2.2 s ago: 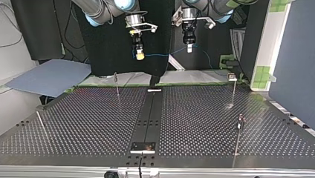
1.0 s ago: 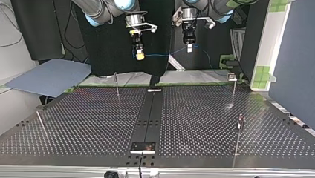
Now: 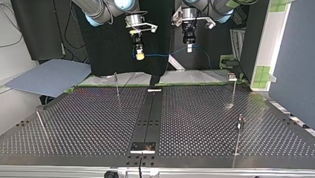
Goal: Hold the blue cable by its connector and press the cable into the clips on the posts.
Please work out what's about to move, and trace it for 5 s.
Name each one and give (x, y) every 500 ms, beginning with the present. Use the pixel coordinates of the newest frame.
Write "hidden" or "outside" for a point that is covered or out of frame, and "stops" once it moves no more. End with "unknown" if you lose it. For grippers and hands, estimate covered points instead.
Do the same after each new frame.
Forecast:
blue cable with connector: (183, 49) (183, 49) (183, 49) (183, 49) (184, 48) (185, 45) (185, 45) (185, 45) (187, 47) (191, 51) (196, 62)
robot's left gripper: (190, 51) (190, 51) (190, 51) (190, 51) (191, 50) (191, 47) (191, 47) (191, 47) (191, 49) (201, 51) (205, 60)
robot's right gripper: (141, 56) (141, 56) (141, 56) (141, 56) (142, 55) (143, 50) (143, 50) (143, 50) (150, 53) (151, 64) (154, 69)

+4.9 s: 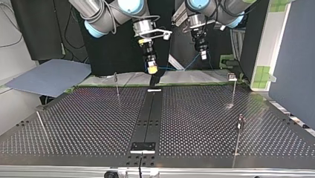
blue cable with connector: (194, 60) (201, 65) (206, 69) (210, 77) (214, 85) (220, 93) (226, 101) (226, 109) (228, 112) stops
robot's left gripper: (204, 58) (212, 66) (220, 72) (231, 78) (237, 85) (247, 95) (261, 106) (261, 118) (267, 122) (267, 126) (263, 130)
robot's right gripper: (154, 69) (153, 68) (155, 73) (160, 80) (164, 89) (168, 93) (170, 98) (169, 99) (168, 102) (168, 103) (165, 104)

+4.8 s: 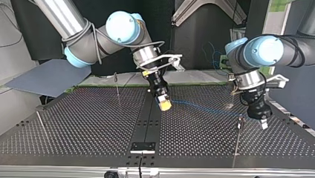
blue cable with connector: (228, 113) (227, 113) (225, 121) (222, 121) (222, 120) (221, 122) (220, 123) stops
robot's left gripper: (265, 127) (266, 133) (268, 136) (263, 137) (266, 140) (266, 137) (261, 131) (251, 121) (249, 103) (256, 106) (264, 104)
robot's right gripper: (166, 104) (162, 106) (153, 113) (147, 120) (147, 122) (149, 121) stops

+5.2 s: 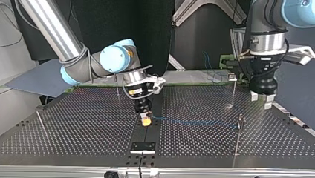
robot's left gripper: (263, 103) (248, 105) (245, 108) (246, 109) (246, 109) (245, 108) (235, 109) (229, 117) (224, 117) (225, 120) (220, 124)

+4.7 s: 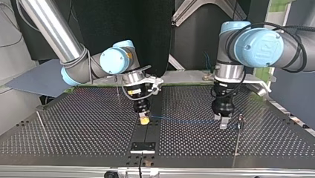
blue cable with connector: (218, 122) (218, 122) (218, 122) (218, 122) (218, 125) (218, 126) (218, 126) (218, 126) (218, 125) (219, 121) (218, 113)
robot's left gripper: (221, 123) (222, 127) (224, 131) (226, 133) (220, 131) (220, 131) (219, 133) (216, 132) (216, 132) (211, 126) (203, 118)
robot's right gripper: (146, 118) (146, 118) (146, 118) (146, 118) (146, 118) (146, 118) (146, 118) (147, 117) (146, 116) (145, 113) (145, 105)

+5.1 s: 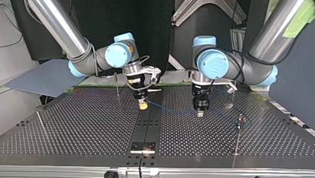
blue cable with connector: (218, 111) (218, 104) (216, 99) (213, 96) (210, 93) (207, 90) (204, 88) (202, 87) (200, 86) (197, 86) (195, 85)
robot's left gripper: (201, 115) (199, 105) (193, 96) (188, 85) (181, 79) (173, 74) (170, 68) (166, 65) (159, 63) (150, 59) (147, 61)
robot's right gripper: (145, 103) (143, 93) (141, 86) (139, 78) (136, 70) (132, 57) (126, 56) (123, 55) (119, 54) (114, 57) (109, 59)

